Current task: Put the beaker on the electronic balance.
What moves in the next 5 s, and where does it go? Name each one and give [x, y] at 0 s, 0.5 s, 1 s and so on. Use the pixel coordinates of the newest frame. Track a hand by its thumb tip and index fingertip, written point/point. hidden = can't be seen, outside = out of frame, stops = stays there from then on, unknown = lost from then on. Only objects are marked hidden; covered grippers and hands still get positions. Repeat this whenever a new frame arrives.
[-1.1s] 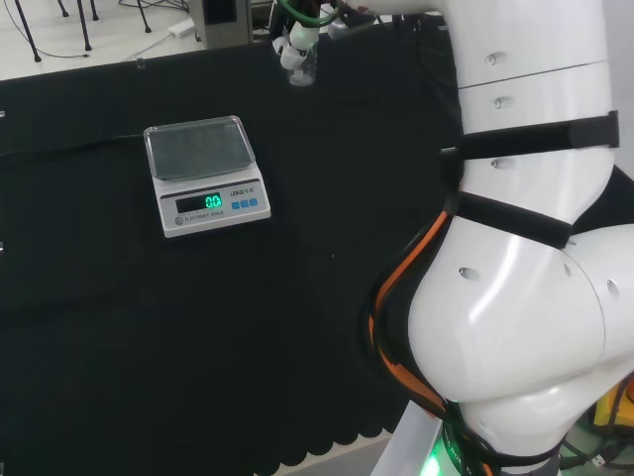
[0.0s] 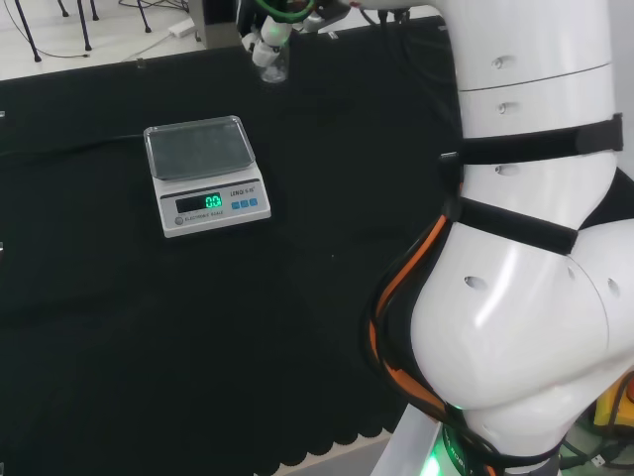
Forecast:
clear glass beaker: [273, 58] [254, 75] [234, 93] [221, 106] [212, 117] [204, 121] [205, 128] [207, 135] stops
white and black robot hand: [261, 60]/[249, 45] [242, 78]/[230, 63] [224, 96]/[212, 82] [211, 110]/[198, 96] [202, 121]/[191, 108] [194, 126]/[183, 112] [194, 131]/[183, 118] [195, 137]/[183, 124] [192, 142]/[168, 115] [184, 122]/[160, 93] [175, 88]/[163, 67]

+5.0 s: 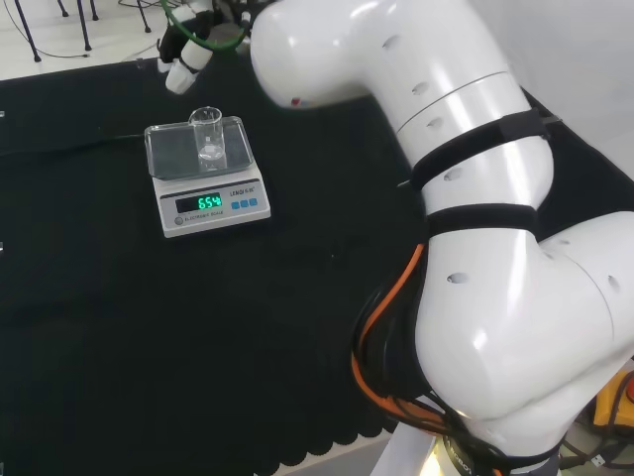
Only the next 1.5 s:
white and black robot hand: [175, 88]/[163, 67] [215, 66]/[203, 55] [284, 59]/[274, 45] [340, 57]/[334, 42]

